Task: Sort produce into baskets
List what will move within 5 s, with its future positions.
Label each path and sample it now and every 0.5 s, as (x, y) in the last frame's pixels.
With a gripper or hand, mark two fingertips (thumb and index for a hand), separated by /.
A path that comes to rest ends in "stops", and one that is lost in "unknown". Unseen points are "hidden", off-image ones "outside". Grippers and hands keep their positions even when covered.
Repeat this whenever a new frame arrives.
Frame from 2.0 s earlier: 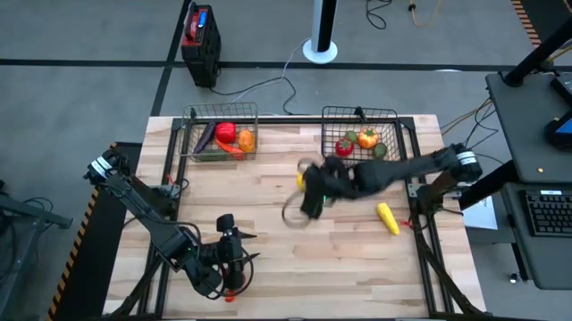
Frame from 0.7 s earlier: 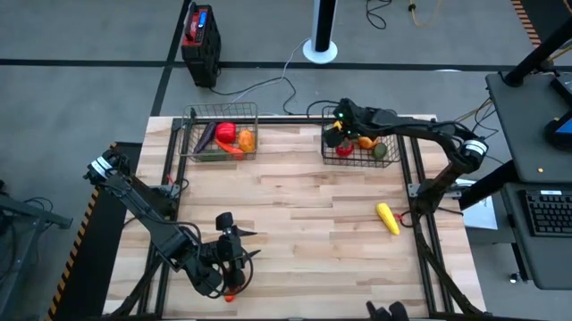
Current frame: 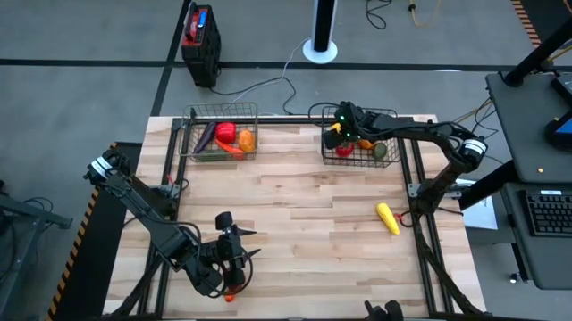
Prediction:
yellow squash: (387, 218) (387, 218) (387, 218) (387, 218) (387, 218) (387, 218) (387, 218) (387, 218) (387, 218) (383, 218) (362, 216)
robot's right gripper: (332, 135)/(341, 131) (332, 135)/(342, 131) (331, 135)/(343, 130) (330, 129)/(341, 123) (321, 154)/(329, 145) (323, 194)/(329, 182) (350, 208)/(359, 199) (365, 216)/(378, 204) (378, 217)/(393, 207) (381, 220)/(394, 211) (380, 221)/(388, 216)

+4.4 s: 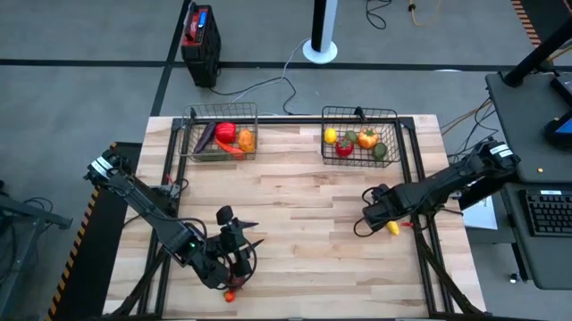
yellow squash: (387, 218) (366, 216) (346, 214) (325, 212) (317, 213) (297, 228) (290, 231) (286, 233) (286, 233) (285, 234) (276, 219)
robot's left gripper: (259, 225)/(263, 239) (259, 225)/(263, 239) (261, 229)/(264, 244) (275, 234)/(276, 248) (281, 219)/(282, 232) (282, 212)/(284, 231) (284, 215)/(284, 236) (293, 223)/(292, 243) (293, 228)/(292, 240) (293, 229)/(292, 238) (288, 223)/(288, 232)
robot's right gripper: (382, 218)/(396, 209) (380, 222)/(389, 215) (357, 224)/(362, 220) (320, 216)/(322, 209) (314, 219)/(316, 211) (294, 234)/(295, 225) (284, 238)/(285, 229) (284, 238)/(285, 229) (284, 238)/(285, 229) (283, 241)/(285, 227) (287, 242)/(290, 222)

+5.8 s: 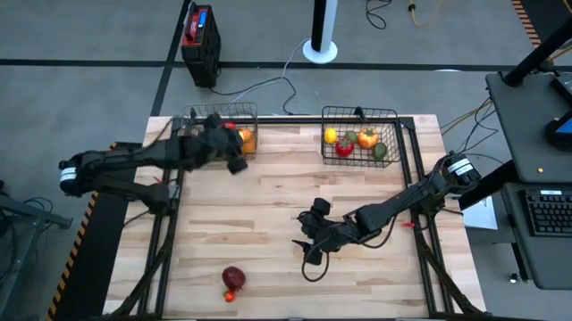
yellow squash: (238, 138) (223, 139) (214, 140) (216, 142) stops
robot's left gripper: (242, 131)/(246, 139) (223, 118)/(228, 125) (225, 124)/(229, 131) (226, 126)/(229, 133) (225, 124)/(231, 135) (229, 132)/(235, 144) (241, 179)/(245, 192) (235, 240)/(235, 255) (231, 260)/(230, 277) (222, 267)/(222, 284) (215, 271)/(216, 287)
robot's right gripper: (293, 240)/(297, 219) (293, 238)/(298, 218) (293, 238)/(298, 218) (293, 238)/(298, 218) (293, 238)/(298, 218) (294, 238)/(298, 218) (294, 238)/(298, 218) (290, 239)/(293, 218) (286, 242)/(288, 221) (279, 254)/(278, 233) (264, 270)/(260, 248)

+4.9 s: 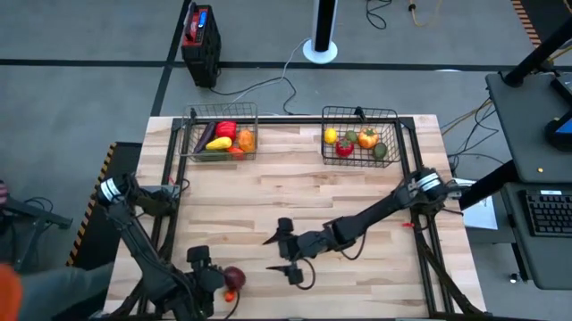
dark red pomegranate: (233, 278) (234, 278) (235, 277) (236, 276) (238, 275) (239, 274) (240, 274) (238, 271) (238, 269) stops
passerby's hand: outside (80, 216)/(89, 229) (97, 101)/(109, 117) outside outside outside outside outside outside outside outside
robot's left gripper: (215, 269)/(216, 286) (216, 270)/(218, 285) (222, 264)/(224, 279) (224, 264)/(226, 279) (226, 263)/(229, 278) (227, 264)/(231, 278) (228, 264)/(232, 278) (226, 260)/(229, 275) (226, 259)/(230, 273) (229, 259)/(233, 273) (232, 260)/(236, 274)
robot's right gripper: (268, 267)/(264, 245) (252, 285)/(246, 264) (250, 285)/(244, 265) (248, 284)/(243, 264) (247, 284)/(243, 265) (244, 284)/(240, 265) (246, 284)/(241, 265) (247, 278)/(243, 264) (245, 276)/(241, 257) stops

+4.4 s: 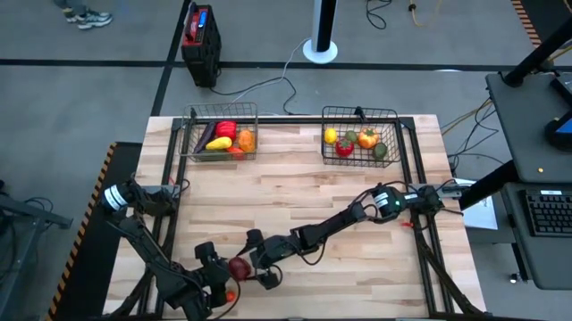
dark red pomegranate: (239, 268) (239, 266) (239, 264) (239, 262) (237, 261) (236, 261) (238, 261) (238, 263) (239, 264) (243, 261) (247, 259)
robot's left gripper: (228, 259)/(231, 273) (232, 260)/(235, 274) (233, 258)/(237, 272) (227, 256)/(232, 270) (222, 253)/(227, 269) (221, 252)/(227, 268) (215, 249)/(220, 265) (218, 249)/(223, 264) (219, 249)/(225, 264) (225, 252)/(231, 267) (235, 256)/(241, 271)
robot's right gripper: (244, 280)/(237, 258) (244, 279)/(237, 257) (246, 276)/(239, 254) (244, 272)/(238, 251) (244, 268)/(239, 250) (243, 263)/(240, 254) (251, 256)/(249, 244) (251, 257)/(247, 239) (252, 252)/(248, 231) (265, 250)/(263, 229) (280, 245)/(280, 224)

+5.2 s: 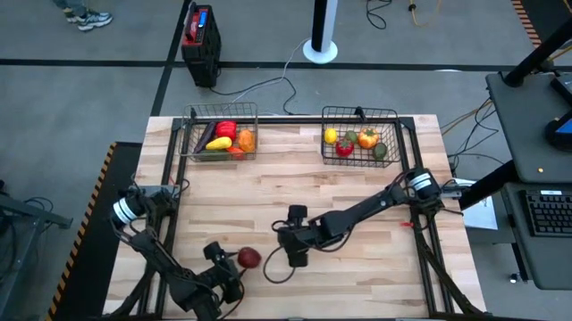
dark red pomegranate: (248, 258) (250, 248) (254, 240) (259, 238) (260, 237) (260, 237) (259, 237) (259, 237) (259, 237) (262, 237) (267, 237)
robot's left gripper: (239, 253)/(246, 268) (243, 248)/(250, 262) (243, 248)/(250, 262) (242, 246)/(250, 261) (243, 244)/(250, 259) (239, 236)/(246, 249) (237, 226)/(237, 227) (242, 246)/(242, 246) (241, 237)/(241, 237) (246, 233)/(246, 233) (255, 242)/(255, 242)
robot's right gripper: (284, 246)/(284, 225) (277, 251)/(278, 229) (271, 254)/(272, 233) (268, 244)/(270, 223) (265, 242)/(264, 220) (275, 245)/(276, 224) (281, 251)/(283, 230) (287, 253)/(288, 232) stops

